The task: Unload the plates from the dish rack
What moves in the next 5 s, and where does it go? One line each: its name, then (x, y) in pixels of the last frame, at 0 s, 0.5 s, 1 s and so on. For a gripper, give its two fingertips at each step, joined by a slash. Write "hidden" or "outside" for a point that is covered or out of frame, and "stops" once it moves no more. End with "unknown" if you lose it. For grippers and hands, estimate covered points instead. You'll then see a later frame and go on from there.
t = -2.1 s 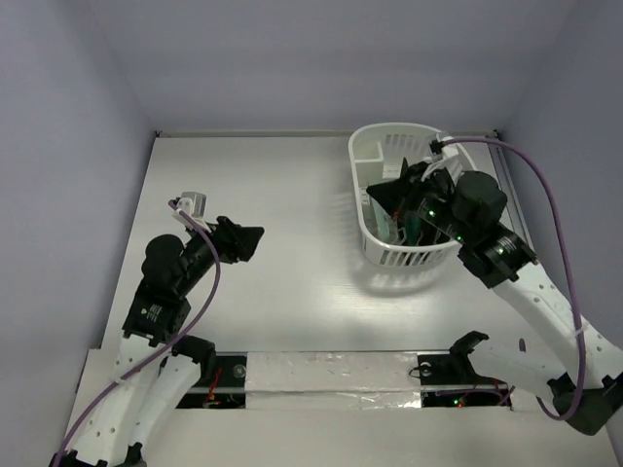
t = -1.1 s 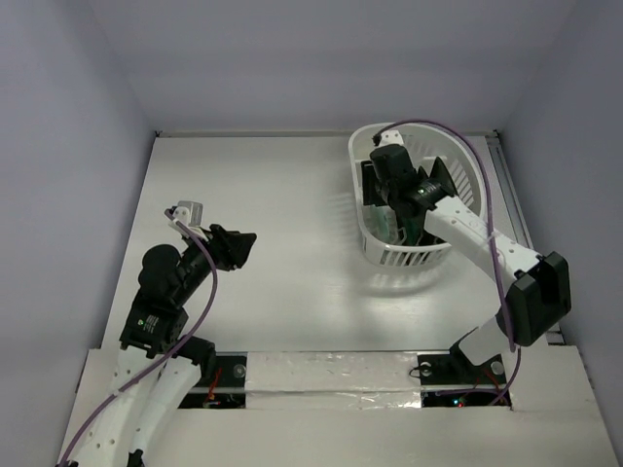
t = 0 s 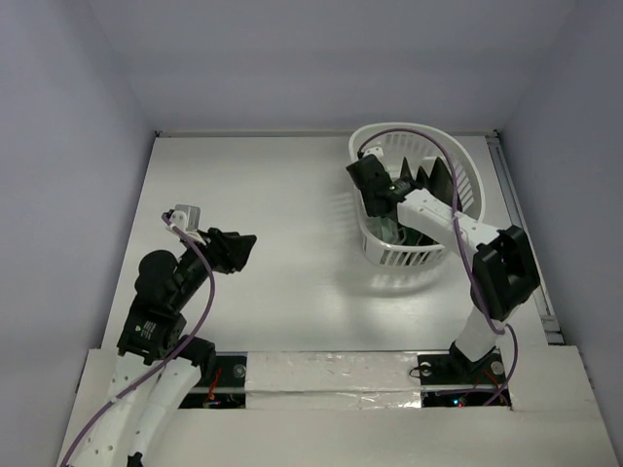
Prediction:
pale green rectangular plate: (383, 208) (384, 208) (379, 196) (371, 178) (299, 186) (265, 203) (241, 219) stops
left gripper: (256, 236)/(254, 241) (256, 237)/(254, 242) (256, 237)/(254, 242) (255, 236)/(253, 241) (249, 235)/(248, 240) (244, 235)/(243, 240) stops
right gripper: (373, 209)/(385, 207) (378, 208)/(384, 207) (378, 192)/(384, 193) (380, 169)/(386, 171) (319, 172)/(324, 177) (284, 189)/(288, 194) (260, 205)/(264, 210) (251, 203)/(261, 211) (294, 195)/(305, 200) (371, 192)/(387, 192) (394, 201)/(412, 199)

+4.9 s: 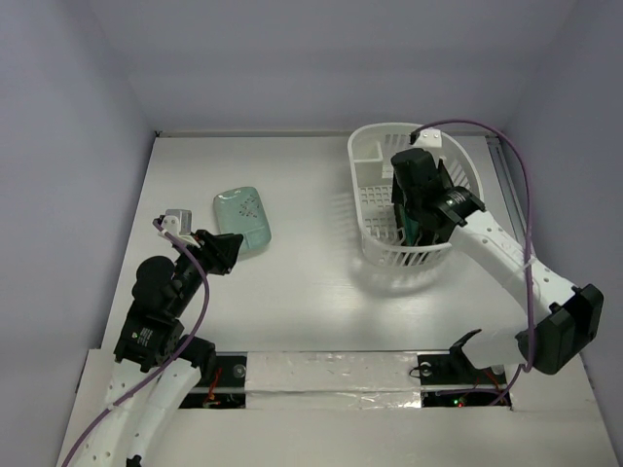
teal square plate with brown rim: (408, 203) (408, 203) (411, 203) (414, 202) (416, 195) (399, 174) (294, 223) (283, 264) (287, 279) (285, 278) (282, 277)
right gripper: (393, 199)/(411, 198) (396, 207)/(415, 203) (403, 204)/(412, 202) (408, 200)/(414, 199) (409, 187)/(415, 186) (411, 161)/(419, 165) (312, 209)/(319, 216) (300, 246)/(308, 252) (304, 261)/(311, 267) stops

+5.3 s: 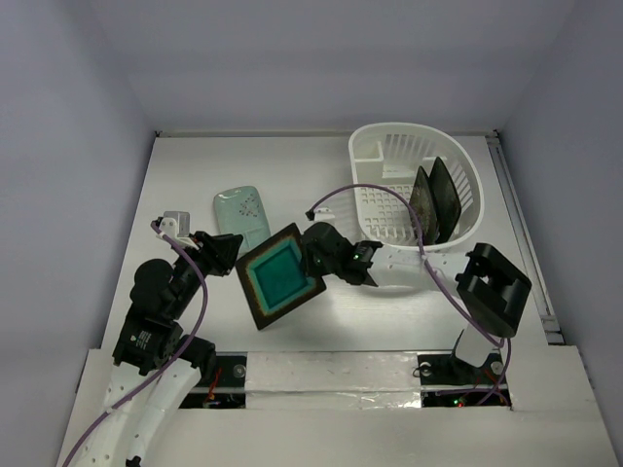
black floral square plate: (423, 206) (423, 206) (423, 206) (423, 206) (423, 206) (423, 206) (424, 204) (424, 202) (424, 189) (418, 172) (349, 214)
right gripper: (300, 263)/(308, 269) (302, 273)/(311, 276) (304, 278)/(318, 284) (346, 223)/(349, 240) (392, 210)/(408, 213) (413, 205)/(432, 202) (416, 203)/(429, 200) (419, 199)/(426, 198) (422, 184)/(429, 184) (426, 163)/(433, 164) (370, 202)/(377, 207)

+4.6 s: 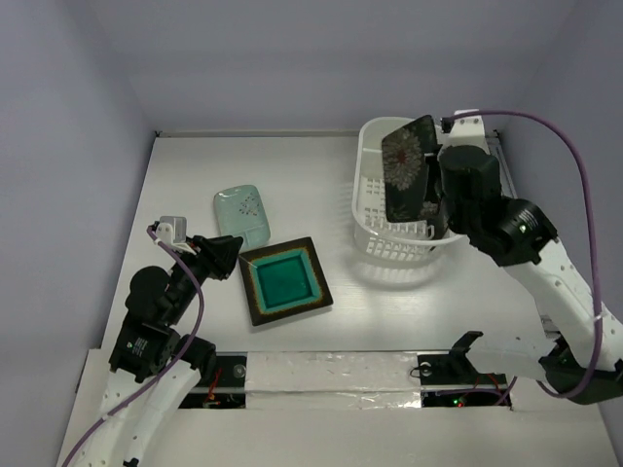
black floral square plate: (412, 169) (333, 225) (282, 257) (284, 267) (284, 270) (285, 274) stops
right gripper: (426, 158)/(434, 161) (355, 213)/(363, 218) (308, 246)/(315, 252) (309, 255)/(316, 261) (307, 258)/(314, 264) (304, 266)/(313, 272) (301, 268)/(314, 279) (346, 231)/(351, 248) (412, 199)/(427, 204) (428, 196)/(451, 195) (430, 200)/(452, 197)

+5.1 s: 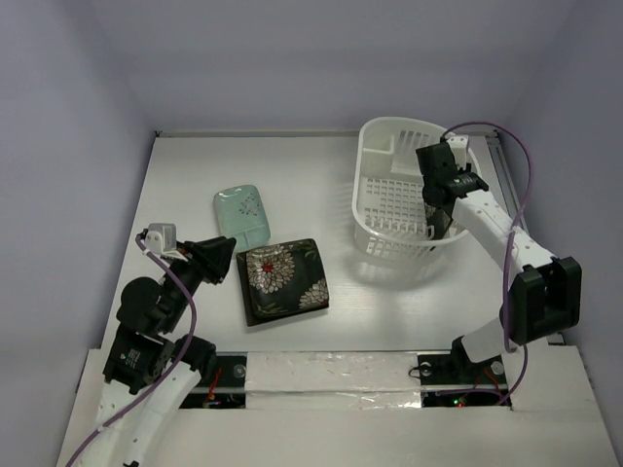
black floral square plate: (441, 197) (444, 196) (449, 192) (440, 176) (358, 206) (287, 254) (283, 262) (282, 266) (283, 270) stops
left gripper: (236, 238)/(235, 243) (235, 238)/(234, 243) (235, 238)/(234, 243) (236, 238)/(235, 243) (238, 238)/(237, 242) (239, 236)/(238, 241) (239, 236)/(238, 241) (239, 236)/(238, 241) (241, 237)/(240, 241) (247, 237)/(245, 242) (249, 238)/(247, 243)
right gripper: (430, 200)/(452, 197) (438, 198)/(450, 196) (446, 190)/(452, 190) (444, 170)/(450, 173) (382, 200)/(388, 204) (313, 250)/(320, 256) (308, 264)/(314, 269) (305, 268)/(311, 274) (302, 272)/(310, 278) (294, 272)/(308, 281) (298, 272)/(313, 283)

